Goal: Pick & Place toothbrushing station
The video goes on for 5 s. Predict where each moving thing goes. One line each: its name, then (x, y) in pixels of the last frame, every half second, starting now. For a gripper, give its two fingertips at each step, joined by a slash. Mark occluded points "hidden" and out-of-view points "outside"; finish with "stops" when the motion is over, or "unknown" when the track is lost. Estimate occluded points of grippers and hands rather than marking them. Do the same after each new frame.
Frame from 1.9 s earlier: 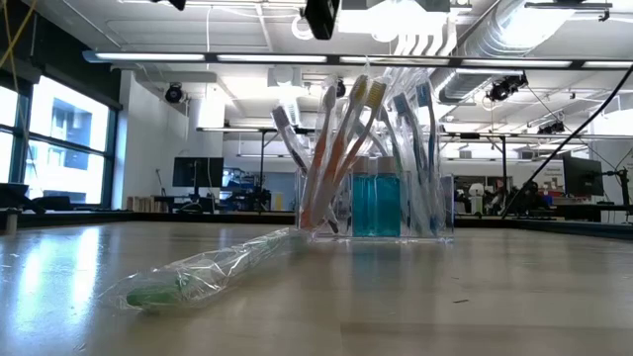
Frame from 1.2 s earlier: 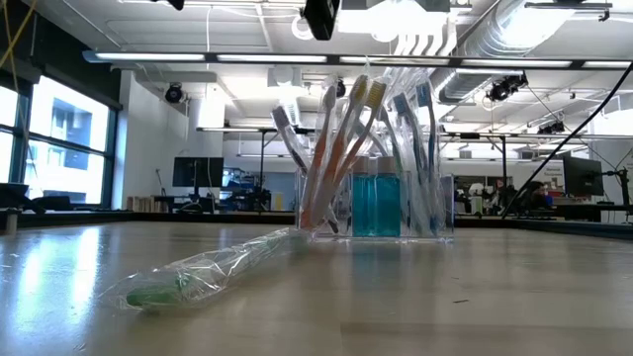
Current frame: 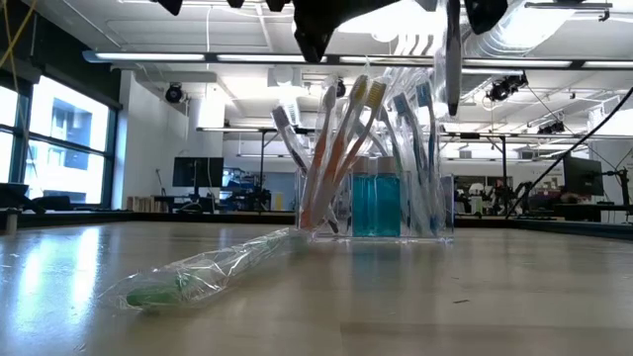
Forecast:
purple toothbrush in plastic wrapper: (453, 42) (434, 84) (432, 107) (429, 130) (426, 152) (432, 149) (434, 145) (436, 142) (435, 141) (432, 143) (429, 145)
robot's left gripper: outside outside outside (396, 7)/outside (396, 7)/outside (393, 13)/outside (350, 86)/(355, 34) (285, 141)/(300, 107) (299, 105)/(317, 72) (288, 110)/(307, 76) (252, 188)/(280, 172)
robot's right gripper: outside (416, 48)/(416, 49) (406, 103)/(406, 104) (396, 137)/(397, 138) (399, 132)/(400, 136) (412, 98)/(411, 109) (438, 62)/(433, 75) (465, 33)/(453, 50) (453, 53)/(447, 64) (447, 77)/(447, 84) (468, 59)/(464, 68)

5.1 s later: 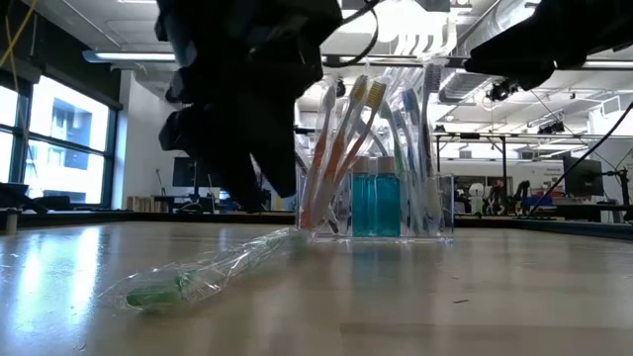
green toothbrush in plastic wrapper: (214, 269) (216, 270) (178, 252) (164, 196) (233, 72) (296, 40) (331, 47) (328, 81) (324, 114) (321, 139) (316, 149)
robot's left gripper: (256, 207)/(286, 192) (260, 246)/(289, 240) (249, 263)/(257, 263) (247, 199)/(249, 198) (302, 17)/(303, 16) (331, 51)/(332, 50) (366, 35)/(367, 33) (338, 47)/(338, 46) (335, 58)/(335, 56) (338, 102)/(338, 101) (333, 117)/(333, 116)
robot's right gripper: (470, 55)/(465, 65) (470, 57)/(465, 67) (470, 59)/(465, 69) (471, 59)/(466, 69) (472, 62)/(466, 72) (473, 69)/(468, 78) (476, 68)/(470, 78) (475, 60)/(468, 71) stops

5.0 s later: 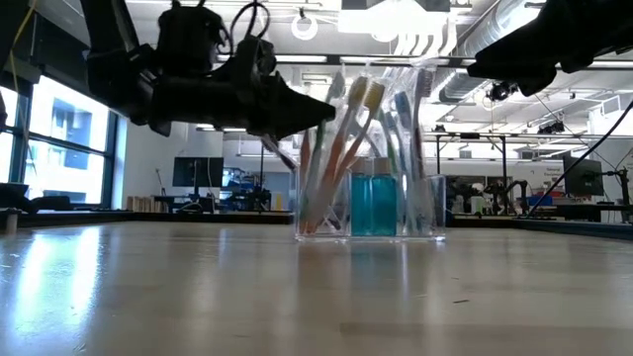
green toothbrush in plastic wrapper: (316, 149) (306, 151) (303, 150) (298, 146) (296, 146) (296, 146) (295, 146) stops
purple toothbrush in plastic wrapper: (419, 148) (401, 147) stops
clear organizer with toothbrushes and mouthwash: (370, 205) (355, 205) stops
robot's left gripper: (333, 117)/(333, 116) (321, 128)/(321, 127) (321, 121)/(319, 114) (322, 98)/(319, 89) (320, 89)/(318, 80) (348, 65)/(347, 53) (346, 69)/(345, 58) (340, 67)/(338, 56) (336, 67)/(335, 56) (338, 58)/(337, 45) (338, 63)/(335, 39)

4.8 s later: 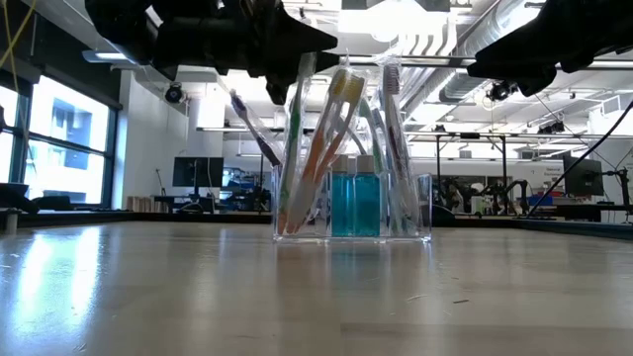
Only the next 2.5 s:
robot's left gripper: (338, 58)/(336, 43) (334, 39)/(329, 10) (278, 30)/(269, 1) (208, 19)/(207, 17) (174, 51)/(173, 50) (150, 77)/(150, 77)
robot's right gripper: (474, 59)/(468, 70) (474, 49)/(467, 61) outside/(489, 10) (516, 40)/(516, 40) (521, 57)/(521, 57) (526, 56)/(526, 56)

